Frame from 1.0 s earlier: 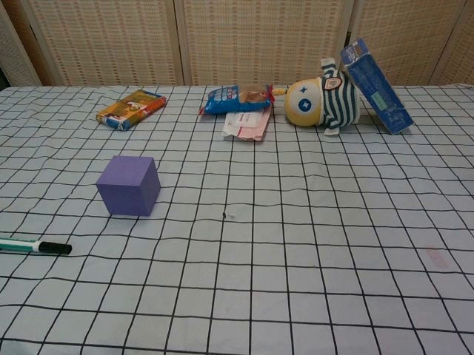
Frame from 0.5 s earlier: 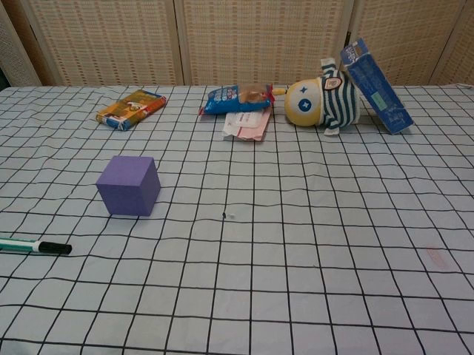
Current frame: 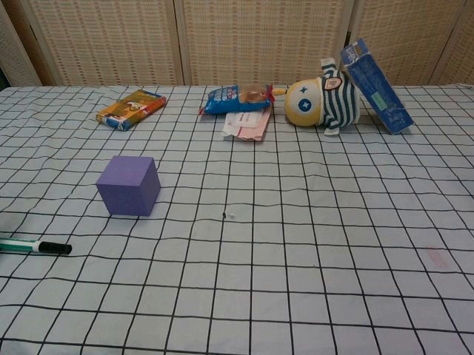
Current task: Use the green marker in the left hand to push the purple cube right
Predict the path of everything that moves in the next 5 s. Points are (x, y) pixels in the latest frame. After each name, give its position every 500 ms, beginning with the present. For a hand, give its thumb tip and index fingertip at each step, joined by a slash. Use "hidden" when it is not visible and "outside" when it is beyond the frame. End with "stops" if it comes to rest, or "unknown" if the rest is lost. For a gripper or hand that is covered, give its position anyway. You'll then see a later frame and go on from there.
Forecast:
green marker with black cap: (26, 246) (26, 246) (27, 245) (31, 238) (28, 218) (19, 189) (29, 174) (68, 176) (98, 176) (127, 175) (156, 176)
purple cube: (130, 185) (130, 185) (130, 185) (130, 185) (130, 185) (130, 185) (130, 185) (134, 186) (158, 189) (186, 189) (214, 188)
five-fingered robot hand: outside (0, 248)/(5, 225) (1, 248)/(2, 235) (7, 246)/(2, 231) (4, 227)/(0, 213) (1, 195)/(0, 182) (11, 180)/(7, 167) (48, 180)/(43, 168) (78, 180)/(74, 167) (106, 177)/(102, 164) (134, 176)/(130, 163)

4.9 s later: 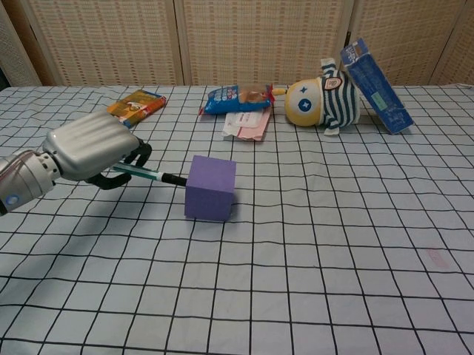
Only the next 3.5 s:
green marker with black cap: (153, 175) (170, 177) (200, 184) (237, 189) (261, 186) (182, 174) (111, 182) (87, 188)
purple cube: (210, 188) (227, 191) (261, 197) (295, 197) (313, 193) stops
five-fingered robot hand: (130, 176)/(127, 163) (147, 176)/(144, 163) (176, 183)/(175, 170) (211, 186)/(210, 173) (233, 182)/(233, 170) (160, 175)/(156, 161) (91, 186)/(86, 173) (62, 198)/(59, 177)

